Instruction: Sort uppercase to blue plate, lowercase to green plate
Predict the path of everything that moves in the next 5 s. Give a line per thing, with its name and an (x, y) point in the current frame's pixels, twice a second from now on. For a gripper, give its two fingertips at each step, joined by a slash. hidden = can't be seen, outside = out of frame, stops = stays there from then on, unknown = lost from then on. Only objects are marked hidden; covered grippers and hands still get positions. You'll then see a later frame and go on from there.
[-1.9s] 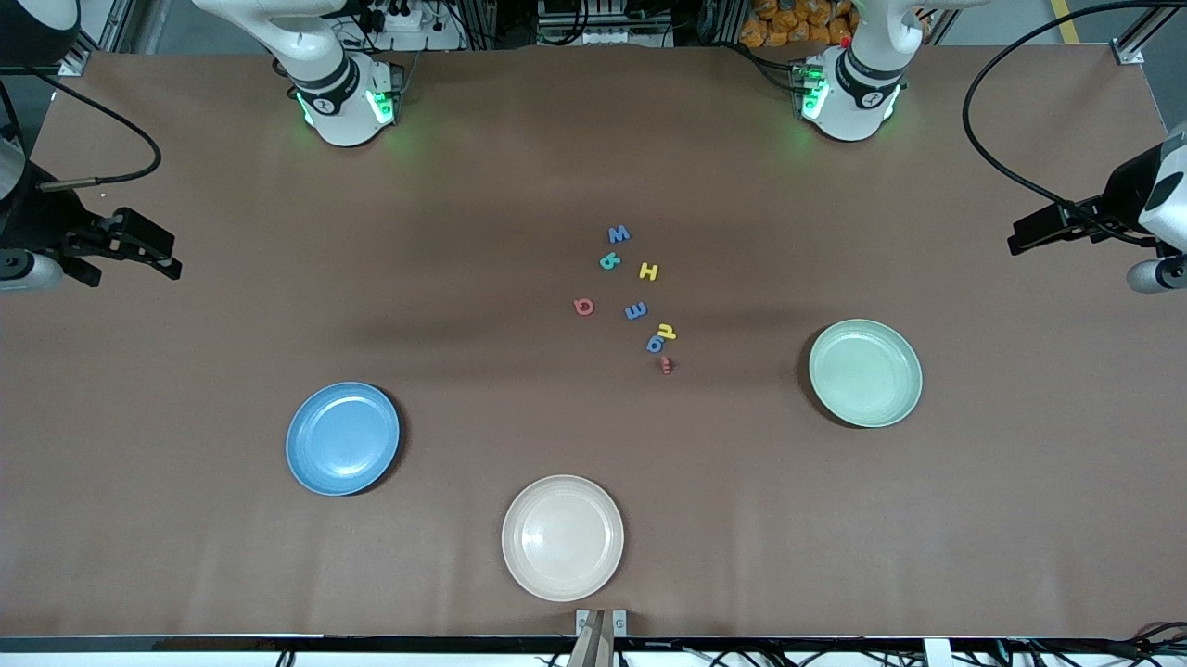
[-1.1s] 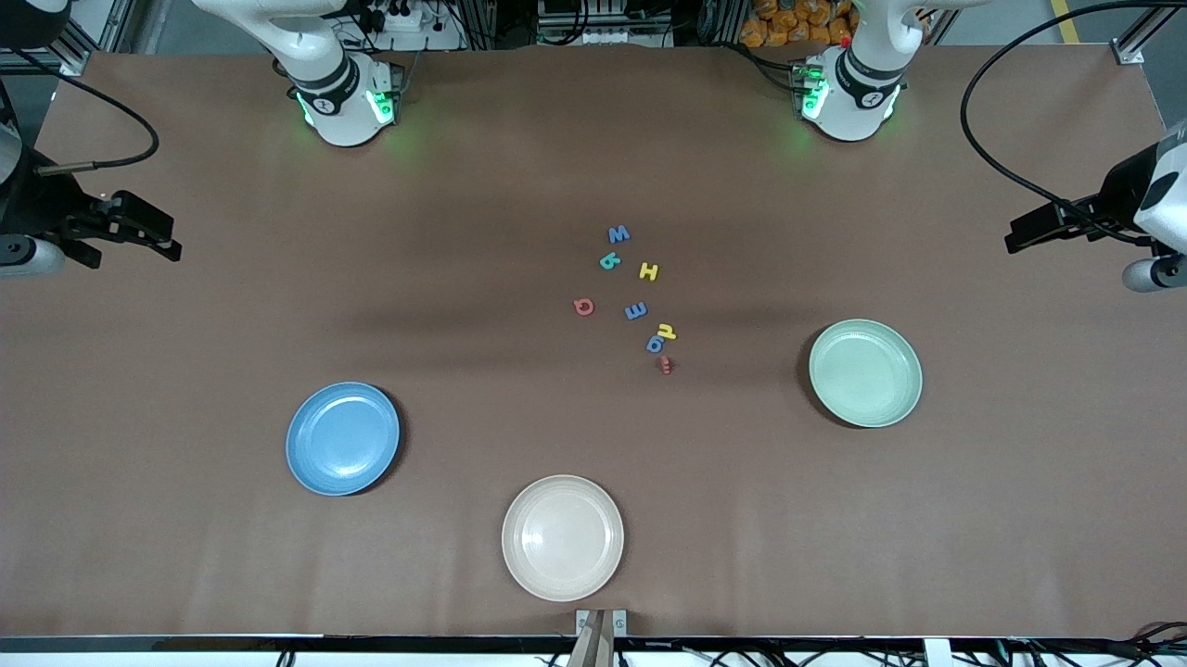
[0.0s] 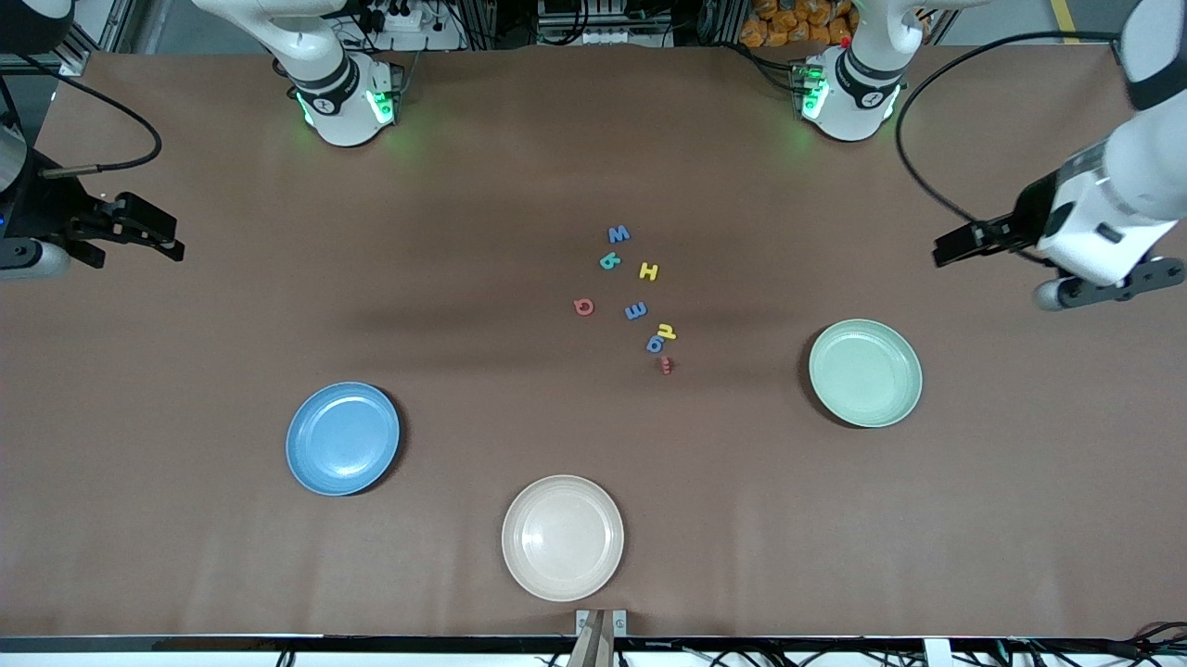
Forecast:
robot's left gripper: (936, 262)/(1002, 247) (835, 301)/(896, 285) (737, 337)/(792, 323) (679, 351)/(730, 336) (657, 365)/(705, 352) (642, 368)/(689, 356) (643, 372)/(689, 361) (641, 372)/(686, 360) (640, 368)/(677, 358) stops
robot's right gripper: (109, 261)/(181, 255) (110, 263)/(183, 256) (112, 264)/(184, 258) (142, 270)/(211, 261) (233, 298)/(299, 283) (316, 320)/(378, 298) (416, 324)/(468, 297) (456, 321)/(495, 297) (449, 322)/(469, 311) stops

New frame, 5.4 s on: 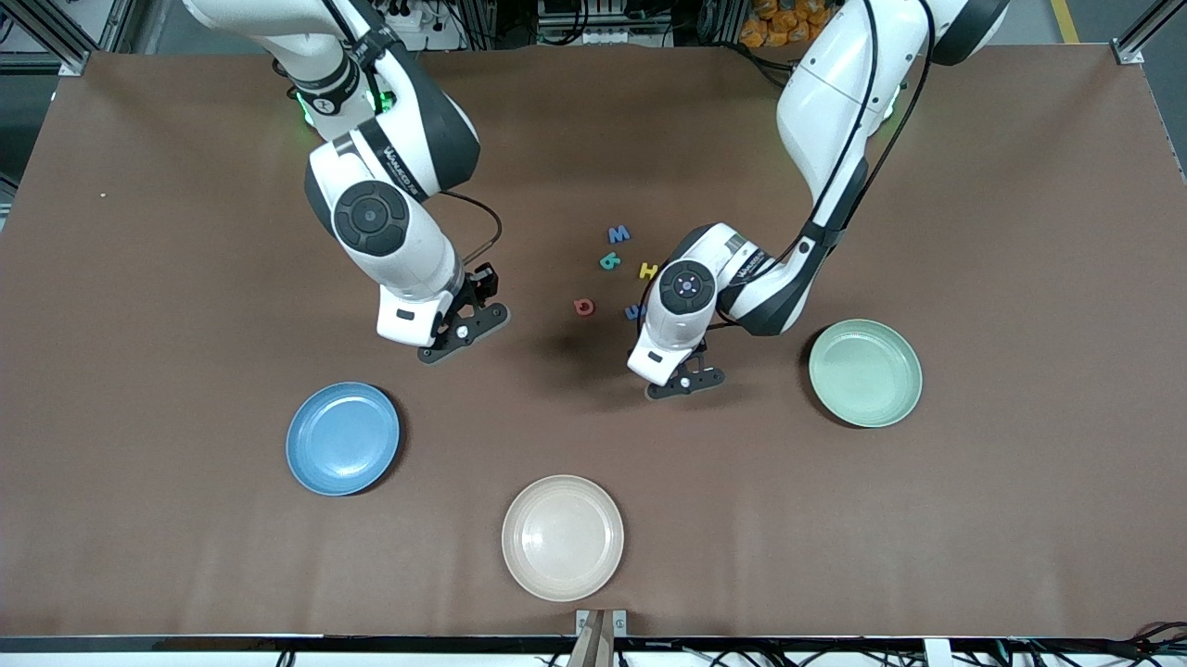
robot's left gripper: (655, 367)/(667, 364) (664, 365)/(669, 364) (729, 375)/(735, 375) (823, 378)/(830, 378) (884, 371)/(890, 371) (861, 369)/(883, 369) (856, 372)/(888, 371) (819, 375)/(861, 369) (803, 373)/(847, 366) (765, 368)/(809, 362) (741, 368)/(784, 365)
robot's right gripper: (451, 322)/(480, 305) (447, 325)/(486, 302) (475, 323)/(514, 301) (530, 320)/(569, 296) (565, 309)/(598, 287) (575, 308)/(605, 288) (572, 311)/(601, 293) (570, 317)/(595, 302) (571, 317)/(590, 306) (564, 321)/(580, 313) (457, 361)/(475, 351)

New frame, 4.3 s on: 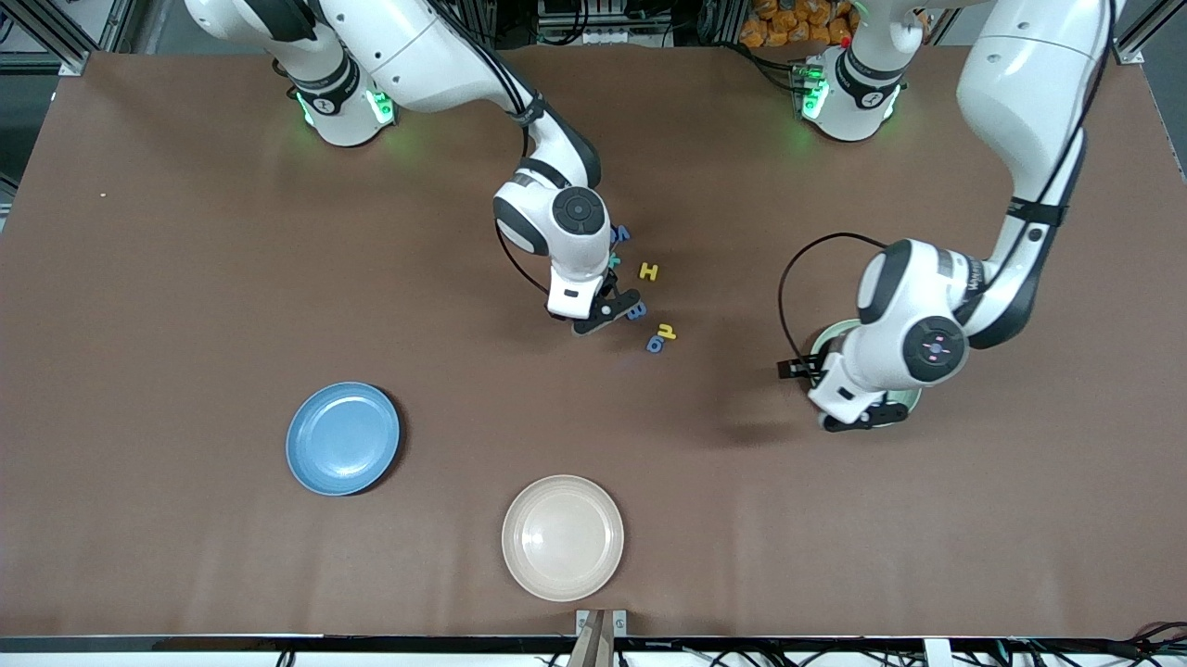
robot's left gripper: (788, 371)/(831, 363) (751, 367)/(794, 362) (699, 360)/(742, 361) (664, 352)/(706, 368) (637, 346)/(675, 366) (637, 345)/(672, 363) (639, 338)/(673, 355) (641, 338)/(673, 353) (644, 339)/(669, 351) stops
robot's right gripper: (573, 317)/(588, 308) (512, 338)/(529, 329) (372, 395)/(391, 386) (337, 429)/(356, 423) (316, 437)/(353, 428) (263, 412)/(319, 399) (285, 350)/(346, 345) (352, 285)/(410, 285) (442, 243)/(497, 251) (508, 215)/(557, 228) (532, 218)/(576, 235)

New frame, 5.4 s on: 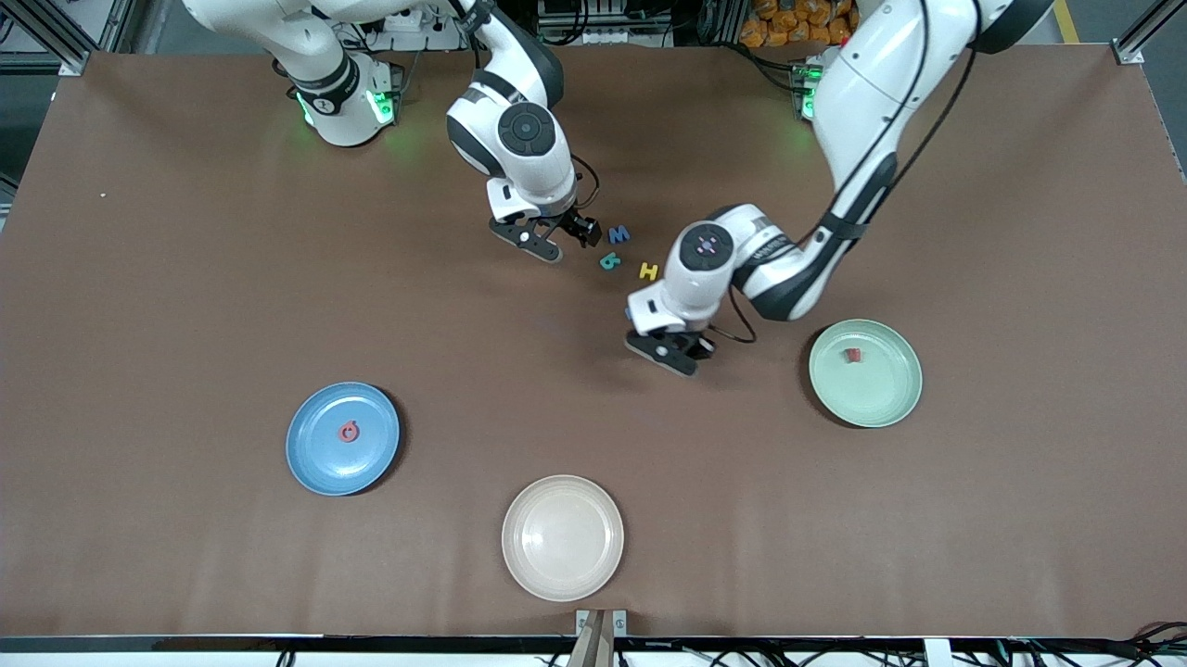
teal uppercase letter: (610, 261) (610, 261) (610, 261) hidden hidden (610, 261) (610, 261) (610, 261) hidden (415, 365) (351, 394)
robot's left gripper: (666, 351)/(678, 357) (764, 370)/(778, 377) (857, 373)/(871, 381) (878, 371)/(893, 379) (849, 368)/(877, 378) (810, 361)/(839, 360) (778, 354)/(806, 347) (774, 353)/(802, 346) (764, 349)/(792, 343) (734, 347)/(758, 336) (693, 348)/(714, 334)
robot's right gripper: (543, 223)/(583, 243) (560, 229)/(593, 253) (573, 239)/(602, 262) (587, 253)/(612, 273) (593, 258)/(616, 276) (597, 260)/(616, 274) (602, 257)/(618, 268) (605, 261)/(616, 268) (568, 276)/(581, 283) (455, 338)/(470, 342) (341, 390)/(358, 389)

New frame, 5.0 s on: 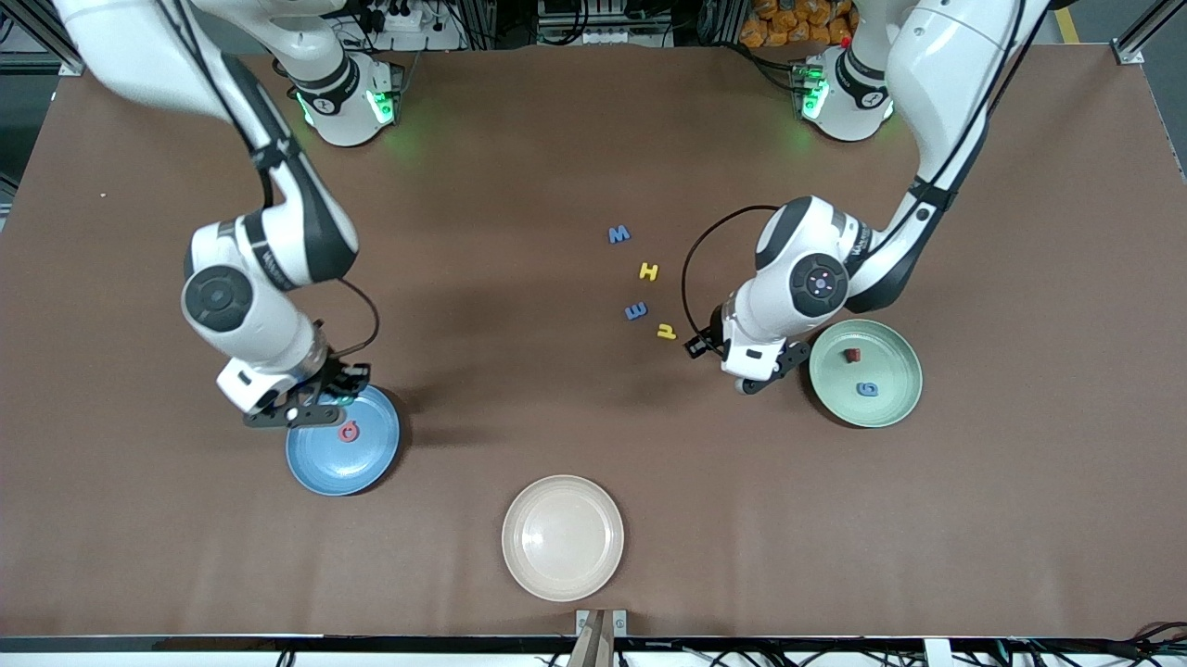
teal uppercase letter: (341, 398) hidden (347, 434) stops
robot's left gripper: (691, 348)/(712, 334) (675, 350)/(694, 333) (658, 353)/(673, 334) (659, 357)/(671, 335) (650, 348)/(661, 326) (656, 340)/(667, 318) (657, 340)/(668, 320) (658, 338)/(666, 324) (658, 336)/(665, 325) (668, 335)/(676, 325) (715, 333)/(726, 325)
robot's right gripper: (336, 394)/(353, 393) (326, 419)/(341, 418) (341, 427)/(355, 427) (337, 430)/(352, 430) (328, 434)/(347, 433) (318, 436)/(364, 433) (314, 408)/(369, 401) (316, 370)/(374, 361) (347, 330)/(408, 322) (394, 299)/(454, 295) (472, 258)/(529, 258)

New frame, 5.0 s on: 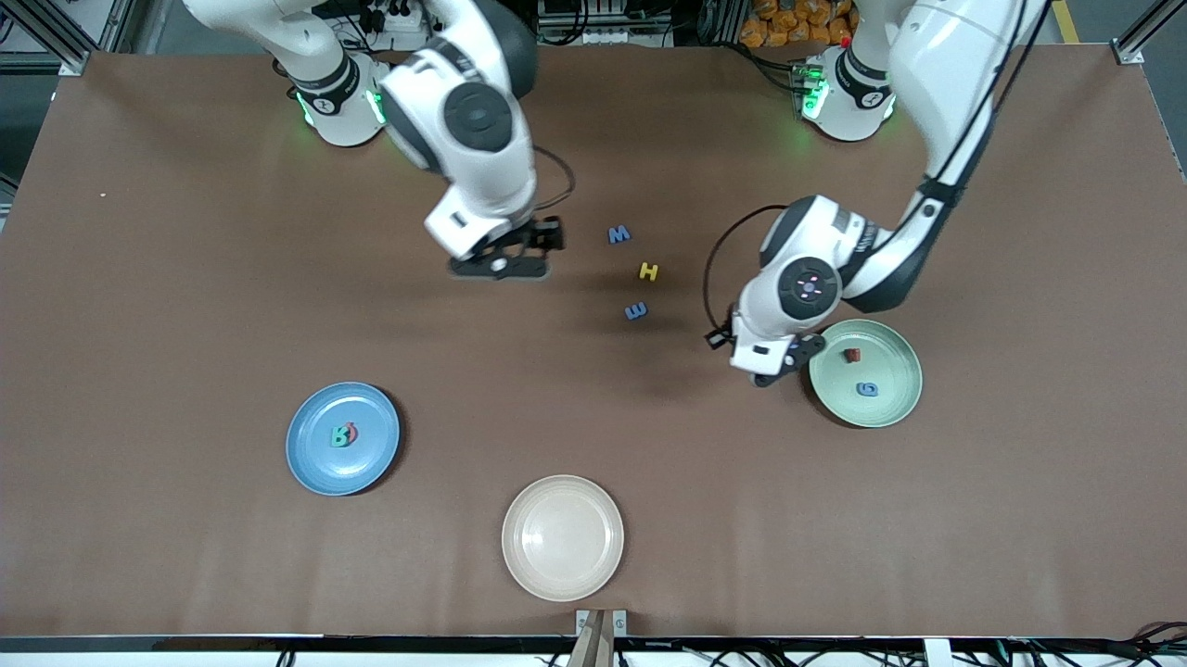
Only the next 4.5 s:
yellow letter H: (647, 271) (647, 271) (647, 271) hidden hidden hidden hidden hidden (503, 356) hidden
robot's left gripper: (722, 333)/(733, 326) (806, 341)/(819, 336) (847, 343)/(862, 339) (838, 348)/(883, 337) (831, 350)/(884, 337) (814, 348)/(868, 337) (792, 347)/(844, 332) (768, 344)/(817, 327) (717, 342)/(762, 319) (655, 327)/(698, 301)
robot's right gripper: (480, 254)/(538, 255) (567, 241)/(616, 248) (614, 257)/(657, 267) (624, 269)/(663, 277) (628, 271)/(663, 279) (633, 271)/(662, 277) (642, 274)/(658, 277) (609, 298)/(626, 301) (460, 362)/(479, 363) (330, 411)/(348, 411)

